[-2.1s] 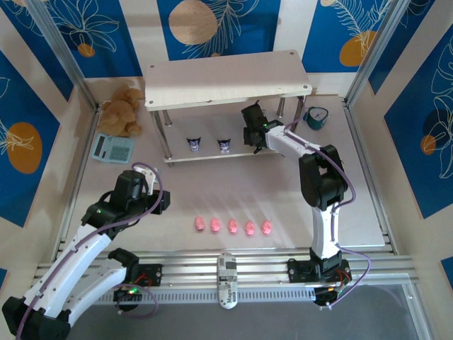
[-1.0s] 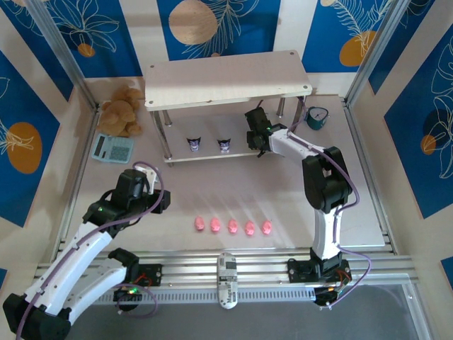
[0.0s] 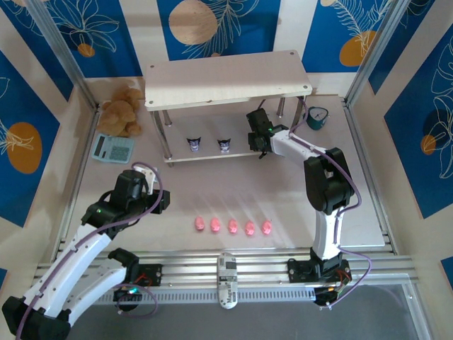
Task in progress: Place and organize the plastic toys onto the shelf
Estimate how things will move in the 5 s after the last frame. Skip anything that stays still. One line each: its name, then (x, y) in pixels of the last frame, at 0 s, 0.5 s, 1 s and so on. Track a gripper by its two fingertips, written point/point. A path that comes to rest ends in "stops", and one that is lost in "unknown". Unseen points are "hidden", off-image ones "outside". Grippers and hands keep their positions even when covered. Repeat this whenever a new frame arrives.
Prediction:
robot's left gripper: (158, 194)/(168, 195) (158, 194)/(168, 195) (158, 195)/(167, 196) (158, 194)/(168, 196) (174, 204)/(184, 206) (173, 201)/(183, 203) (172, 200)/(182, 203) (171, 201)/(182, 204) (171, 196)/(182, 198) (173, 169)/(184, 172) (169, 170)/(181, 172)
robot's right gripper: (257, 142)/(266, 142) (257, 143)/(270, 142) (256, 143)/(271, 142) (258, 139)/(274, 138) (263, 201)/(279, 199) (267, 233)/(281, 233) (261, 229)/(274, 230) (262, 229)/(271, 229) (266, 202)/(270, 202) (289, 97)/(294, 97) (288, 80)/(292, 80)

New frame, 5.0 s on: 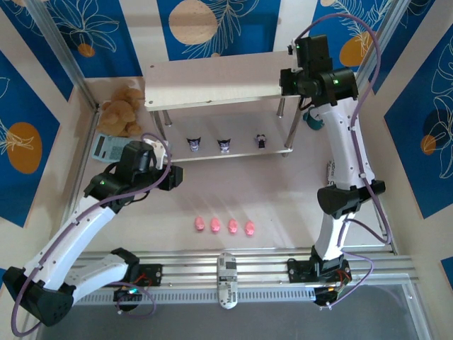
robot's left gripper: (169, 170)/(180, 172) (168, 171)/(179, 172) (168, 171)/(179, 172) (167, 170)/(178, 172) (165, 170)/(176, 172) (164, 170)/(176, 172) (163, 171)/(174, 172) (165, 192)/(175, 194) (171, 207)/(182, 210) stops
robot's right gripper: (288, 80)/(292, 80) (289, 83)/(293, 83) (287, 90)/(292, 89) (282, 86)/(291, 85) (280, 83)/(290, 82) (284, 84)/(296, 82) (282, 82)/(299, 80) (256, 177)/(272, 172) (244, 233)/(259, 231) (245, 231)/(257, 230) (247, 231)/(254, 230)

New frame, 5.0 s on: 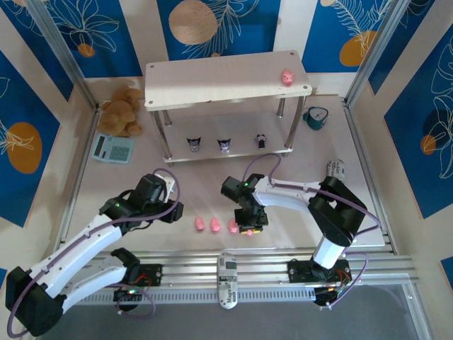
pink toy pig: (249, 228) hidden (267, 84) (265, 80) hidden hidden hidden (256, 74) hidden hidden hidden
robot's left gripper: (170, 206)/(181, 209) (171, 198)/(182, 201) (173, 187)/(184, 189) (170, 187)/(181, 190) (169, 186)/(180, 189) (168, 185)/(179, 188) (166, 185)/(178, 187) (166, 185)/(178, 188) (165, 185)/(176, 187) (162, 184)/(174, 186) (160, 184)/(171, 186)
robot's right gripper: (247, 231)/(254, 230) (250, 197)/(254, 196) (268, 99)/(274, 97) (265, 87)/(270, 86) (261, 84)/(266, 83) (258, 86)/(266, 84) (256, 83)/(266, 80) (256, 80)/(267, 78) (251, 79)/(268, 75) (249, 73)/(267, 70) (250, 73)/(262, 72)

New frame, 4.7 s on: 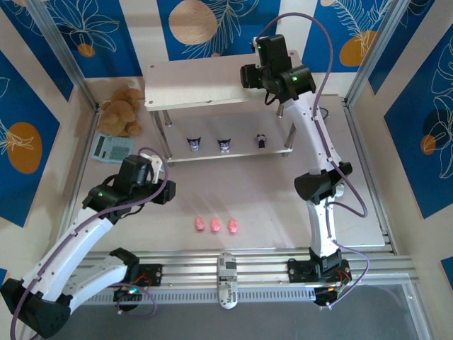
robot's left gripper: (161, 185)/(173, 187) (159, 184)/(171, 186) (159, 184)/(171, 186) (159, 184)/(170, 186) (159, 185)/(170, 187) (158, 186)/(169, 187) (165, 202)/(176, 204) (172, 210)/(183, 212) stops
robot's right gripper: (248, 74)/(265, 71) (252, 73)/(261, 72) (257, 76)/(264, 75) (254, 81)/(262, 80) (249, 85)/(265, 81) (246, 75)/(266, 70) (244, 179)/(260, 173) (229, 228)/(244, 224) (229, 230)/(241, 227) (231, 229)/(238, 227) (235, 217)/(235, 217)

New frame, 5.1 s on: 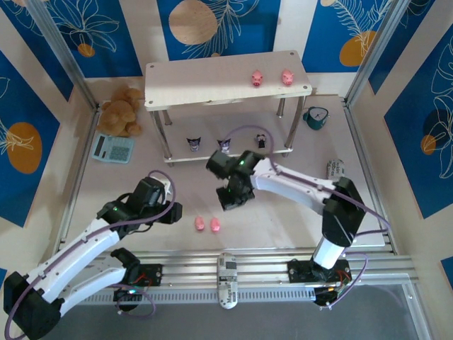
pink toy pig: hidden hidden hidden (228, 87) hidden hidden (229, 73) hidden hidden hidden hidden
robot's left gripper: (169, 209)/(180, 210) (172, 192)/(183, 194) (171, 191)/(182, 193) (169, 191)/(180, 193) (167, 190)/(179, 192) (167, 190)/(178, 191) (166, 189)/(178, 191) (163, 187)/(175, 189) (161, 186)/(173, 188) stops
robot's right gripper: (232, 205)/(232, 205) (232, 107)/(233, 106) (234, 91)/(234, 91) (231, 89)/(231, 89) (234, 87)/(235, 87) (232, 87)/(237, 83) (227, 85)/(240, 78) (223, 68)/(239, 62) (213, 78)/(229, 73) (220, 73)/(233, 70) (220, 75)/(231, 73)

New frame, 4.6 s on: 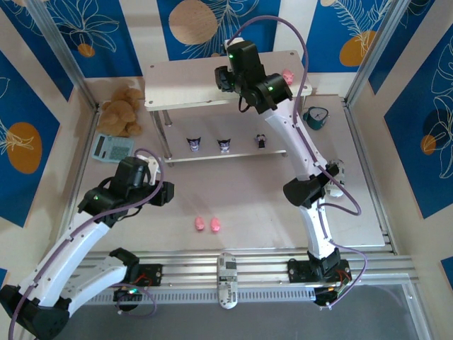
pink toy pig: hidden hidden (226, 69) (226, 69) (226, 69) (226, 69) (227, 72) (227, 74) hidden hidden (221, 81)
robot's left gripper: (159, 186)/(171, 188) (158, 186)/(170, 187) (158, 186)/(170, 187) (160, 168)/(172, 170) (184, 83)/(203, 90) (211, 73)/(230, 80) (218, 73)/(237, 80) (218, 69)/(234, 73) (226, 71)/(228, 72) (224, 73)/(226, 73) (221, 84)/(222, 85)
robot's right gripper: (222, 73)/(234, 71) (221, 76)/(230, 74) (228, 76)/(228, 75) (225, 72)/(230, 71) (258, 63)/(273, 61) (299, 82)/(314, 83) (307, 84)/(321, 86) (313, 85)/(327, 88) (316, 85)/(329, 88) (314, 89)/(327, 92) (315, 90)/(327, 93)

